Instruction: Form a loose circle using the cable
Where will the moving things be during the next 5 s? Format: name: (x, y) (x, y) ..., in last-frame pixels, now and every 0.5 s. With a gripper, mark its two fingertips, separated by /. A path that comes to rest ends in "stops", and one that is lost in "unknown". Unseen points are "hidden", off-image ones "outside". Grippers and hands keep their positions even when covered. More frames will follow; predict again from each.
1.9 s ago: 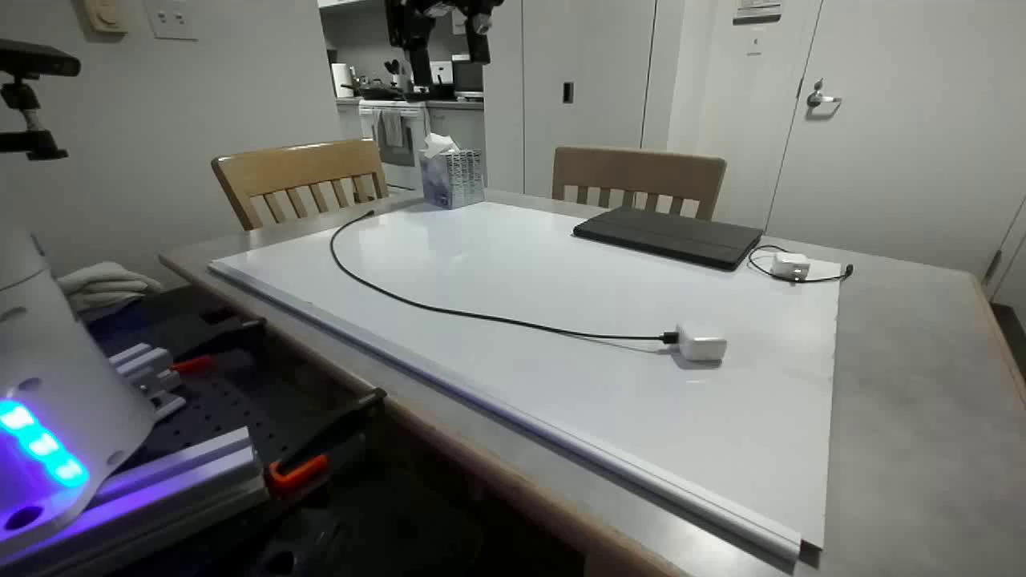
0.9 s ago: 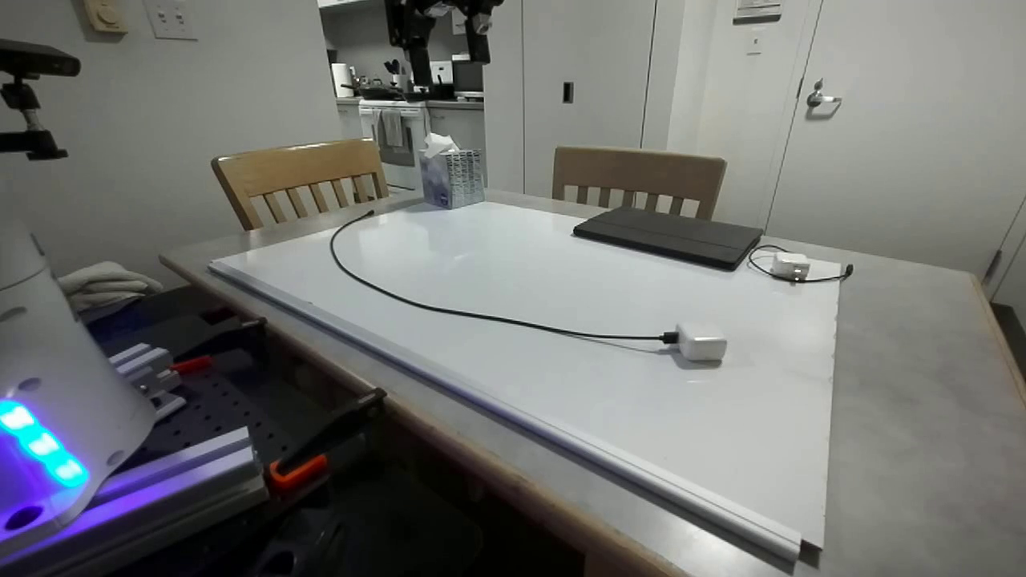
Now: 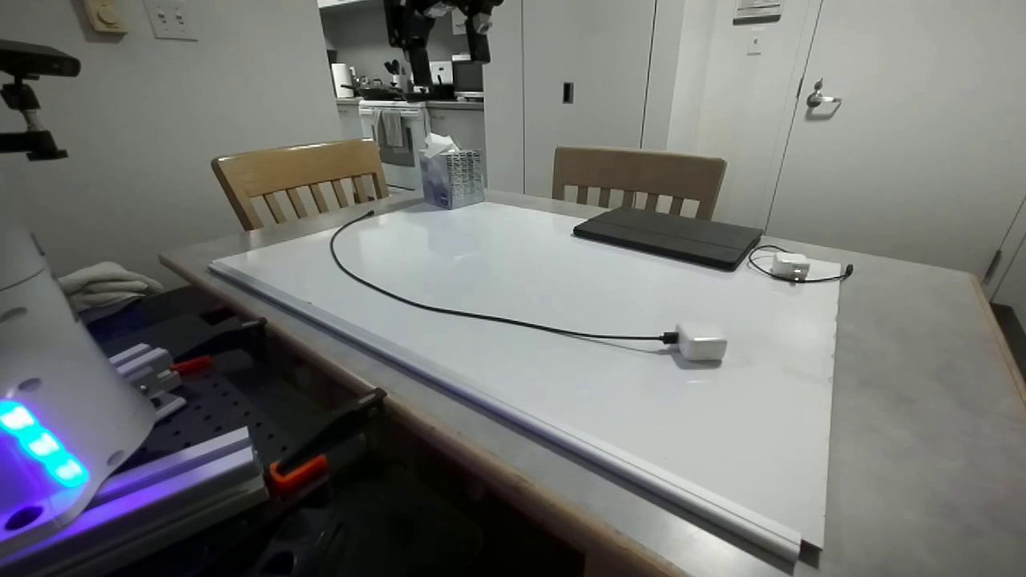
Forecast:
gripper: (483, 61)/(428, 83) (509, 73)/(452, 98) (511, 69)/(462, 95) (551, 68)/(519, 90) (602, 97)/(576, 113) (616, 91)/(587, 113) (634, 120)/(605, 139) (677, 160)/(648, 174) (705, 174)/(680, 178) (705, 175)/(680, 180) (691, 207)/(646, 192)

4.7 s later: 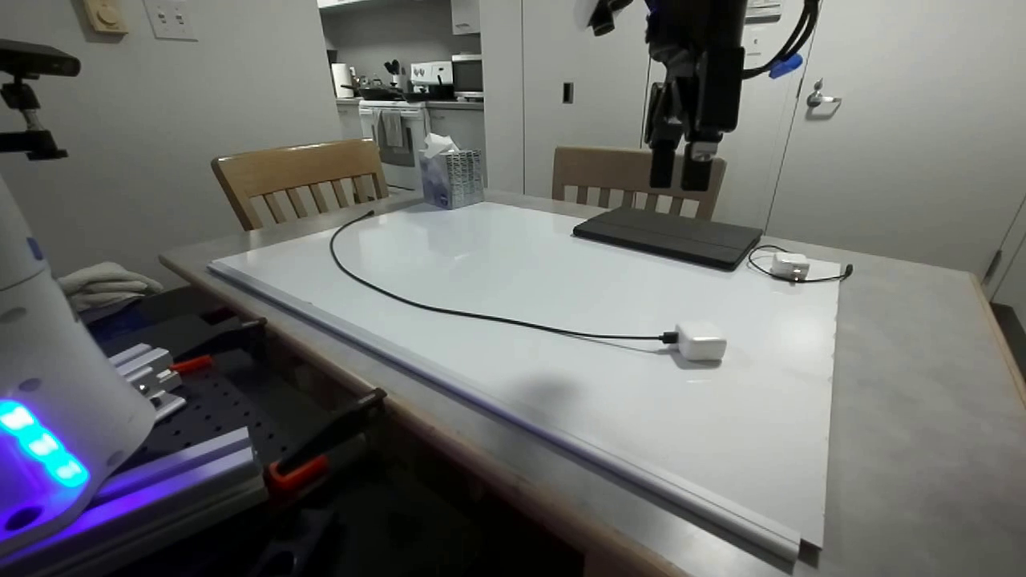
gripper: (699, 191)/(662, 188) (706, 222)/(651, 198) (740, 266)/(671, 237) (741, 269)/(674, 240) (731, 260)/(674, 230) (749, 293)/(691, 261) (743, 330)/(686, 292) (743, 342)/(686, 301) (738, 348)/(682, 308) (726, 368)/(672, 326) (708, 368)/(670, 337)

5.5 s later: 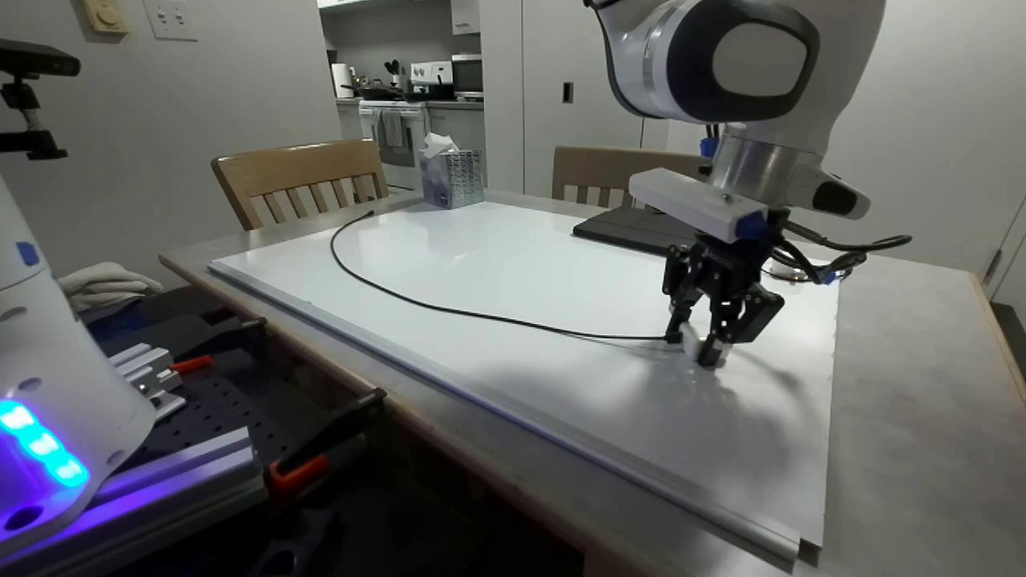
white power adapter: (702, 343) (690, 338) (678, 332) (654, 317) (637, 304) (614, 289) (599, 280) (564, 265) (543, 255) (519, 251) (491, 247)
black cable: (463, 305) (460, 304) (456, 303) (448, 301) (443, 298) (438, 293) (435, 291) (428, 284) (424, 279) (420, 275) (416, 273)
gripper: (706, 363)/(676, 339) (687, 350)/(652, 331) (686, 349)/(652, 331) (665, 326)/(626, 322) (658, 319)/(618, 317) (626, 293)/(591, 295) (622, 289)/(588, 292) (578, 268)/(551, 274) (549, 258)/(529, 264) (545, 256)/(526, 263) (516, 250)/(503, 256)

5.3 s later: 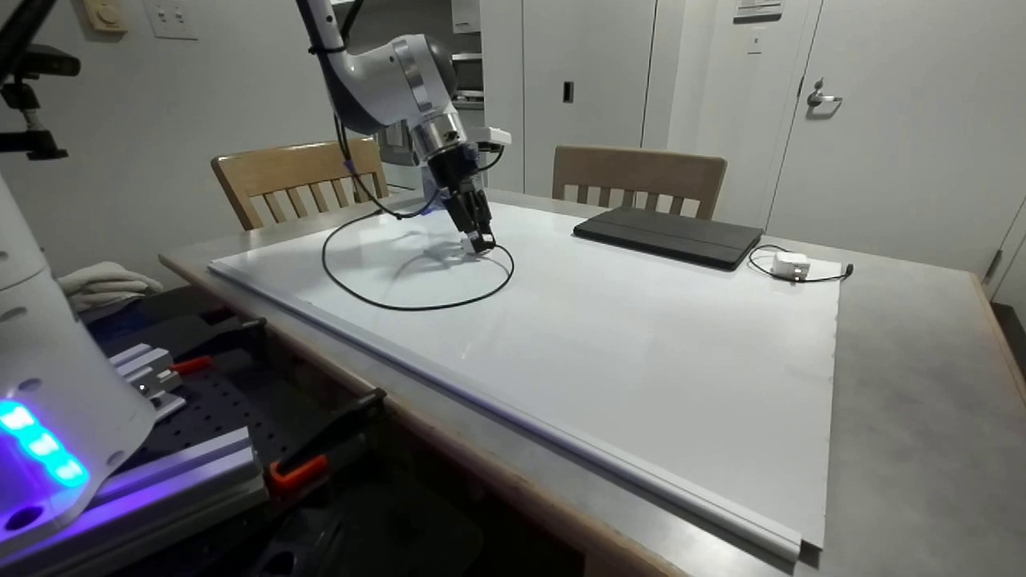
white power adapter: (473, 245) (464, 245) (446, 240) stops
gripper: (489, 245)/(482, 250) (480, 244)/(474, 249) (454, 241)/(455, 244) (452, 240)/(462, 243) (431, 234)/(449, 244) (431, 218)/(435, 231) (420, 216)/(424, 229) (408, 222)/(407, 234) (407, 221)/(397, 234) (396, 207)/(371, 222) (394, 206)/(369, 221)

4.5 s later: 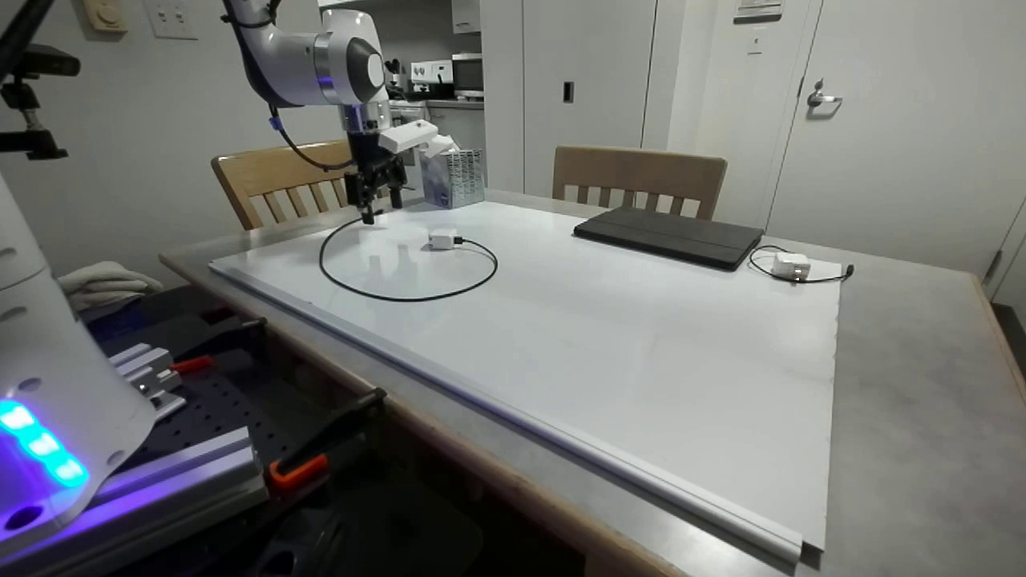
gripper: (396, 206)/(371, 222) (394, 205)/(369, 220) (393, 190)/(362, 206) (394, 189)/(362, 204) (407, 182)/(370, 195) (398, 183)/(361, 194) (394, 189)/(357, 198) (389, 201)/(353, 207) stops

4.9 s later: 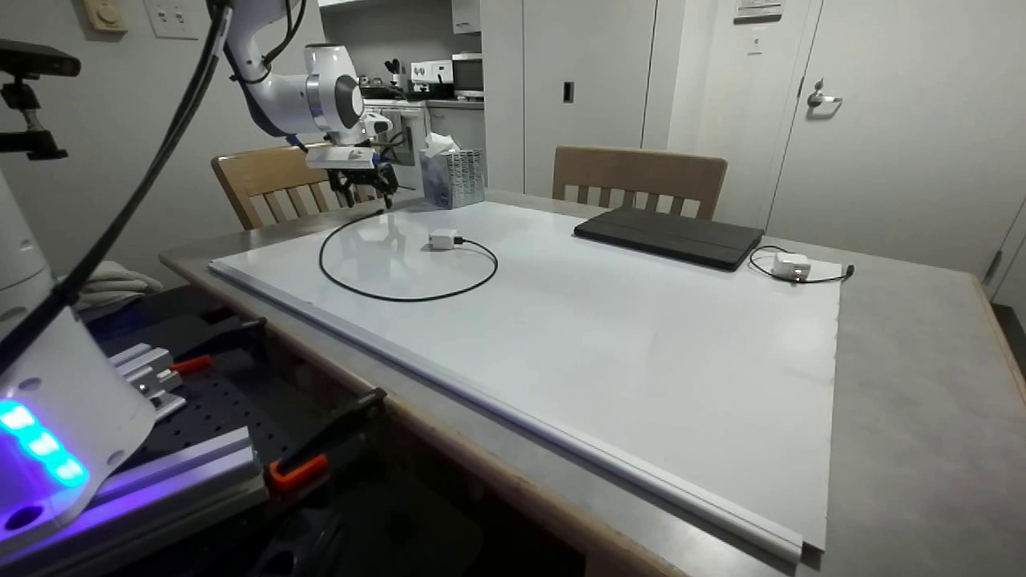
gripper: (388, 205)/(353, 204) (389, 207)/(355, 203) (382, 211)/(349, 206) (381, 211)/(354, 206) (372, 210)/(363, 208) (367, 210)/(365, 210) (374, 208)/(372, 208) (376, 200)/(374, 200) (377, 201)/(375, 200) (402, 196)/(400, 196) (413, 193)/(411, 192)

